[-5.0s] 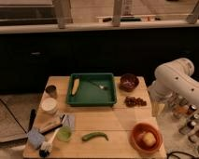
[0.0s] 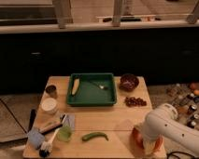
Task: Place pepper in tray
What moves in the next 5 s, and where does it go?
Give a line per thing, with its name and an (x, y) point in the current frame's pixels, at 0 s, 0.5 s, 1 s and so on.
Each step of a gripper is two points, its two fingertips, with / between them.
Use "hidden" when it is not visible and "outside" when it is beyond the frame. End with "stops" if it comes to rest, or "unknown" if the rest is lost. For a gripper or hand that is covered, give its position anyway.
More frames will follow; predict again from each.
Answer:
red-orange bowl: (147, 138) (146, 137) (145, 137) (145, 136) (144, 135) stops
robot's right gripper: (148, 153)/(136, 129) (149, 154)/(138, 130) (150, 153)/(139, 130) (151, 154)/(140, 131) (151, 154)/(140, 131) (152, 154)/(140, 131) (152, 154)/(140, 131) (152, 154)/(141, 131) (153, 152)/(141, 127) (142, 147)/(131, 123) (125, 144)/(117, 119)

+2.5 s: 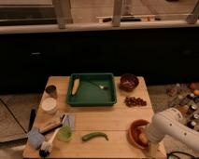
green chili pepper: (95, 136) (95, 136) (95, 136) (95, 136) (95, 136) (95, 136) (95, 136) (95, 136) (95, 134) (95, 131) (95, 128)
robot's right gripper: (152, 154)/(140, 131) (152, 154)/(140, 131) (152, 154)/(141, 131) (153, 152)/(141, 127) (142, 147)/(131, 123) (125, 144)/(117, 119) (111, 143)/(106, 119) (106, 144)/(103, 121) (102, 145)/(101, 122) (101, 139)/(99, 128) (101, 134)/(100, 132)

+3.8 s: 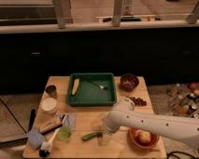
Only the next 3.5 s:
green chili pepper: (95, 136) (95, 132) (95, 129) (96, 126) (96, 123) (96, 119) (96, 116) (97, 113)
robot's right gripper: (104, 145)/(102, 122) (101, 142)/(100, 125) (100, 135)/(100, 131) (102, 133)/(102, 132) (105, 133)/(105, 132) (106, 126)/(106, 124) (104, 118)/(104, 117) (101, 112)/(101, 110)

